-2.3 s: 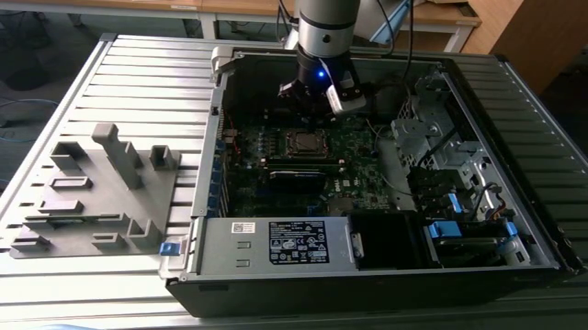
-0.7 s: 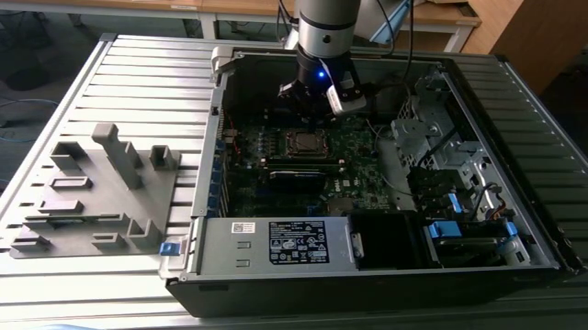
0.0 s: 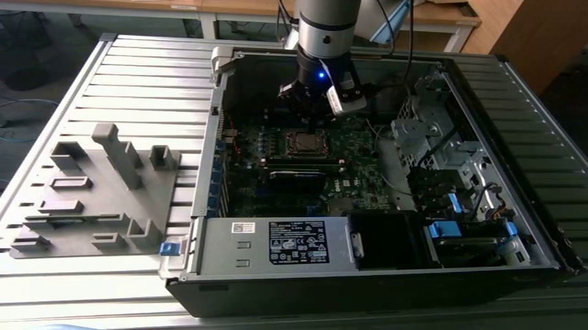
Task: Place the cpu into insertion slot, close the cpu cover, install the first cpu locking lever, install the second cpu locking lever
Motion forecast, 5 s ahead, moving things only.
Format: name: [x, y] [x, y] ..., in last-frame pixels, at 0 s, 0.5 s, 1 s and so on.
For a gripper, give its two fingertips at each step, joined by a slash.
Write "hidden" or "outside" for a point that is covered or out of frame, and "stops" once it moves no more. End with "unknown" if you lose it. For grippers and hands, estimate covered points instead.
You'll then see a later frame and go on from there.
gripper: [314, 129]/[314, 129] [314, 130]/[314, 130] [314, 132]/[314, 132] [315, 134]/[314, 134] [315, 137]/[315, 136] [315, 138]/[315, 138] [315, 140]/[315, 140] [311, 141]/[310, 141] [307, 142]/[306, 142] [302, 144]/[302, 144] [302, 144]/[301, 144]

